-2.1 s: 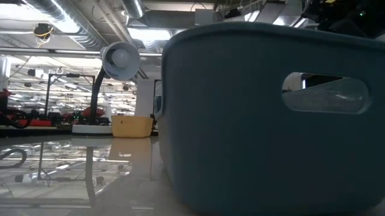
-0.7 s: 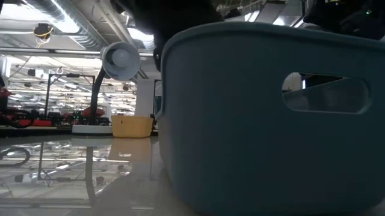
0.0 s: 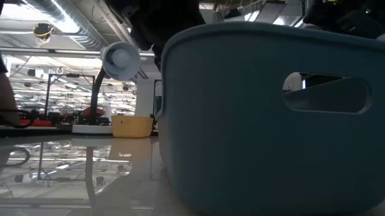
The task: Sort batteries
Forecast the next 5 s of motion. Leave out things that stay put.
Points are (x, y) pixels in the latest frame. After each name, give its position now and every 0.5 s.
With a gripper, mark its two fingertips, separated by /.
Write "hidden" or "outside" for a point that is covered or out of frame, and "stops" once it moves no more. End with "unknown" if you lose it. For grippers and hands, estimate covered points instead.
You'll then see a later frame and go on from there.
robot's left gripper: (222, 80)/(225, 70) (238, 36)/(240, 31) (232, 52)/(233, 51) (212, 40)/(213, 37) (212, 38)/(212, 34) (211, 39)/(212, 35) (187, 71)/(188, 70) (178, 62)/(179, 59) (177, 49)/(177, 45) stops
robot's right gripper: (308, 72)/(303, 74) (320, 98)/(324, 99) (340, 125)/(346, 121) (360, 144)/(367, 140) (359, 154)/(366, 152) (357, 153)/(359, 152) (291, 116)/(292, 118) (246, 40)/(245, 45) (201, 58)/(202, 66) (245, 24)/(236, 49) (325, 57)/(323, 59)

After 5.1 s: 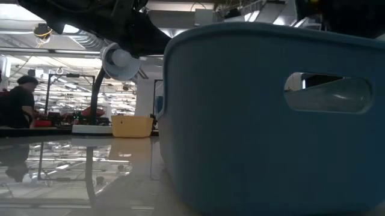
robot's left gripper: (177, 50)/(178, 47) (177, 50)/(178, 47) (177, 51)/(177, 47) (177, 51)/(177, 47) (177, 51)/(177, 47) (177, 51)/(178, 47) (177, 52)/(177, 48) (173, 60)/(174, 57) stops
robot's right gripper: (337, 68)/(334, 69) outside outside outside outside outside (358, 146)/(351, 141) outside outside outside (377, 149)/(363, 140)

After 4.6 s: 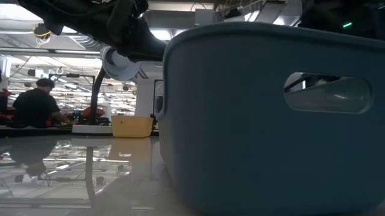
robot's right gripper: outside (384, 156)/(369, 148) (381, 161)/(379, 160) (335, 125)/(335, 125) (352, 84)/(351, 84) outside outside outside outside outside/(350, 112) outside/(367, 191)

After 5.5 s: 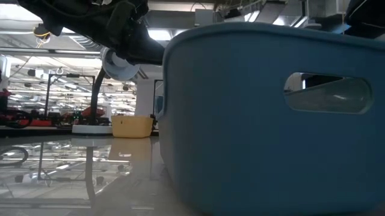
robot's left gripper: (172, 62)/(173, 59) (172, 62)/(173, 59) (172, 63)/(172, 60) (173, 61)/(174, 58) (171, 65)/(172, 62) (173, 54)/(173, 49) (170, 51)/(170, 46) (169, 57)/(168, 52) (169, 57)/(168, 53) (170, 59)/(170, 55) (164, 71)/(163, 69)
robot's right gripper: outside (370, 125)/(369, 124) outside outside outside outside outside outside outside outside (274, 68)/(274, 68)

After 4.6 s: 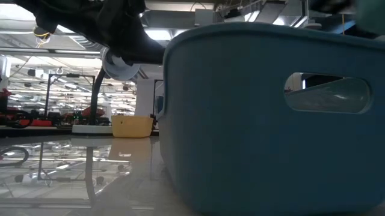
robot's left gripper: (169, 61)/(169, 57) (163, 73)/(163, 71) (179, 105)/(180, 104) (192, 130)/(190, 129) (194, 131)/(193, 130) (187, 140)/(186, 141) (189, 155)/(189, 156) (215, 109)/(215, 109) (248, 95)/(248, 95) (264, 108)/(266, 107) (237, 103)/(237, 102)
robot's right gripper: (370, 19)/(370, 19) (262, 79)/(262, 79) (245, 113)/(245, 113) (249, 122)/(247, 122) (249, 89)/(245, 90) (250, 64)/(248, 66) (260, 74)/(258, 77) (278, 93)/(275, 95) (277, 92)/(274, 94) (272, 94)/(270, 96) (271, 94)/(270, 96)

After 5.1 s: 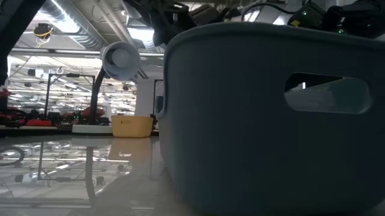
robot's left gripper: (224, 110)/(222, 109) (212, 129)/(203, 132) (214, 138)/(205, 142) (207, 147)/(203, 148) (216, 131)/(215, 131) (253, 95)/(253, 95) (262, 105)/(262, 106) (246, 88)/(246, 87) (205, 76)/(204, 76) (201, 68)/(201, 68) (200, 71)/(200, 71)
robot's right gripper: (270, 93)/(269, 95) (270, 93)/(269, 95) (269, 93)/(268, 94) (269, 93)/(268, 94) (270, 93)/(268, 94) (270, 93)/(268, 94) (268, 91)/(267, 93) (268, 88)/(268, 91) (317, 81)/(314, 87) outside outside

